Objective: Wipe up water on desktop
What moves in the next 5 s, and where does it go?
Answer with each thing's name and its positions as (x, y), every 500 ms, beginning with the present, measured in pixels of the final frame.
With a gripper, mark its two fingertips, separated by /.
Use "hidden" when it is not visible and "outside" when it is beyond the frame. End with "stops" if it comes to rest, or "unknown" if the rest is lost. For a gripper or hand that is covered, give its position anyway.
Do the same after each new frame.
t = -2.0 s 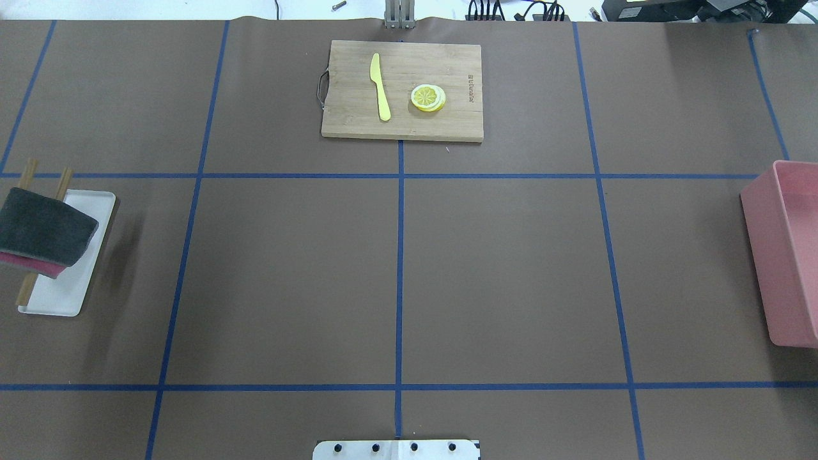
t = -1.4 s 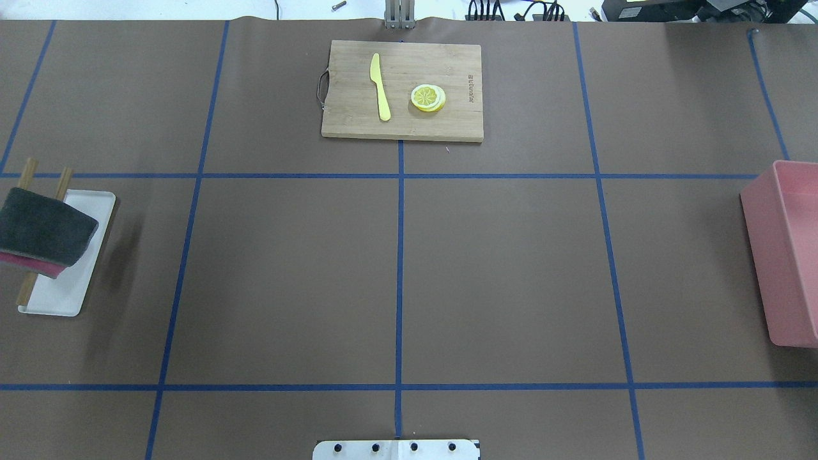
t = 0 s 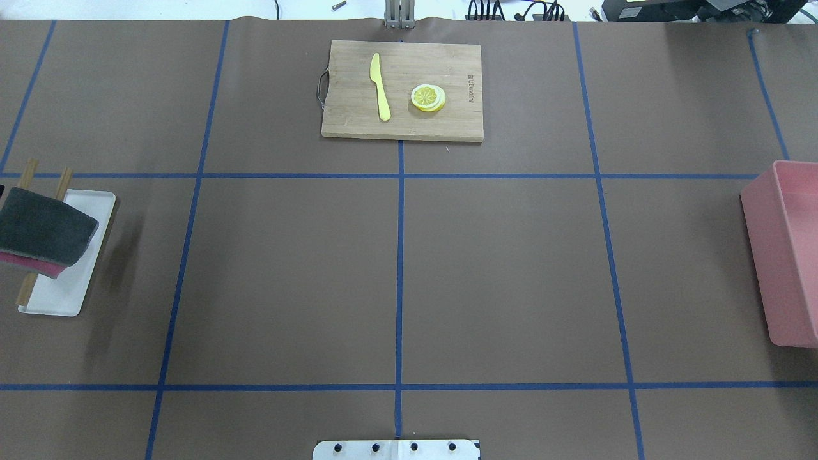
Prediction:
gray and pink cloth: (46, 231) (46, 231) (43, 231) (45, 229) (34, 189) (35, 142) (118, 123) (233, 129) (344, 154) (416, 155) (447, 143)
robot's left gripper: outside outside/(15, 218) (2, 214)/(10, 217) (5, 214)/(7, 215) outside outside (70, 100)/(71, 100) (214, 107)/(215, 106) (337, 135)/(338, 133) (400, 122)/(400, 120) (425, 113)/(426, 112)
robot's right gripper: outside outside outside outside outside outside (726, 129)/(772, 115) (615, 119)/(658, 94) (537, 150)/(575, 111) (495, 175)/(532, 132) (461, 199)/(497, 155)

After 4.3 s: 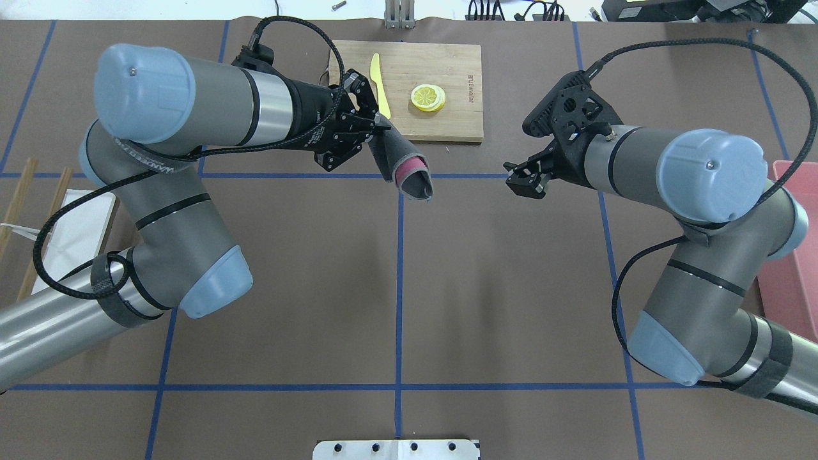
gray and pink cloth: (401, 161) (443, 144) (446, 145) (444, 149) (444, 147) (444, 144) (454, 142) (483, 137) (509, 140) (532, 141) (536, 153)
robot's left gripper: (382, 131)/(383, 129) (421, 113)/(422, 111) (430, 118)/(430, 116) (433, 124)/(433, 122) (431, 126)/(431, 125) (386, 159)/(398, 139) (311, 178)/(353, 151) (211, 168)/(268, 177) (50, 84)/(106, 125) outside outside
robot's right gripper: (509, 167)/(546, 125) (471, 191)/(508, 148) (450, 203)/(483, 162) (455, 185)/(471, 166) (467, 168)/(469, 165) (471, 161)/(473, 159) (488, 152)/(490, 150) (516, 147)/(518, 144) (543, 148)/(545, 146) (570, 151)/(573, 149) (555, 170)/(557, 169)

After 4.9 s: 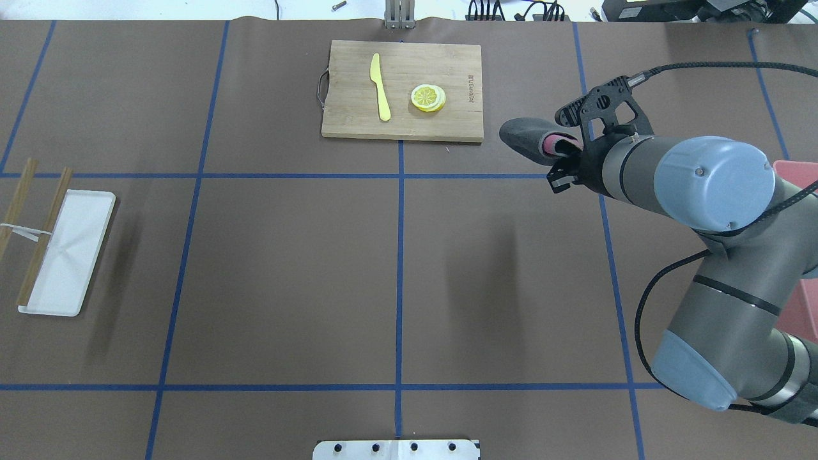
gray and pink cloth: (537, 142) (541, 187) (573, 221) (578, 244) (532, 251) (458, 251) (419, 253) (468, 259) (563, 260) (590, 259) (526, 257)
robot's right gripper: (563, 161)/(565, 160) (550, 216)/(552, 216) (598, 250)/(600, 250) (596, 269)/(599, 269) (539, 277)/(541, 277) (462, 274)/(464, 274) (402, 269)/(404, 270) (466, 283)/(469, 283) (567, 289)/(570, 289) (629, 288)/(632, 287) (521, 281)/(524, 281)

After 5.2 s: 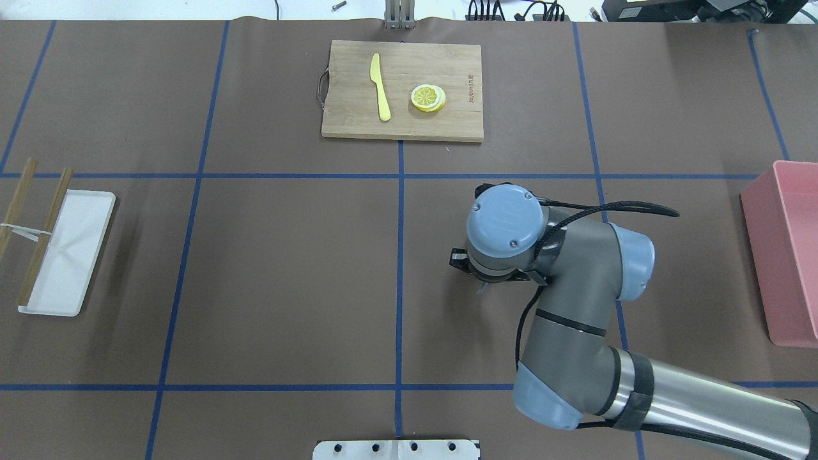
gray and pink cloth: (491, 256) (416, 251) (473, 253) (548, 256) (609, 259) (553, 254) (437, 250) (458, 261) (524, 274) (592, 271) (674, 240)
robot's right gripper: (485, 276)/(487, 276) (411, 268)/(413, 268) (439, 282)/(441, 283) (527, 281)/(529, 282) (621, 287)/(624, 286) (563, 282)/(565, 282) (433, 268)/(436, 269) (452, 278)/(454, 279) (531, 298)/(533, 299) (603, 298)/(605, 298) (632, 250)/(634, 250)

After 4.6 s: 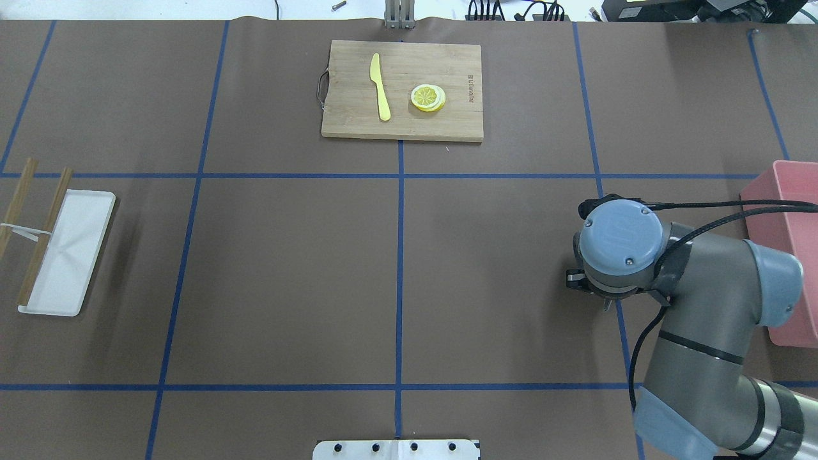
gray and pink cloth: (606, 270) (691, 232) (777, 195) hidden hidden (811, 269) stops
robot's right gripper: (608, 291)/(611, 291) (647, 237)/(650, 237) (799, 217)/(802, 216) outside outside outside outside outside outside outside outside

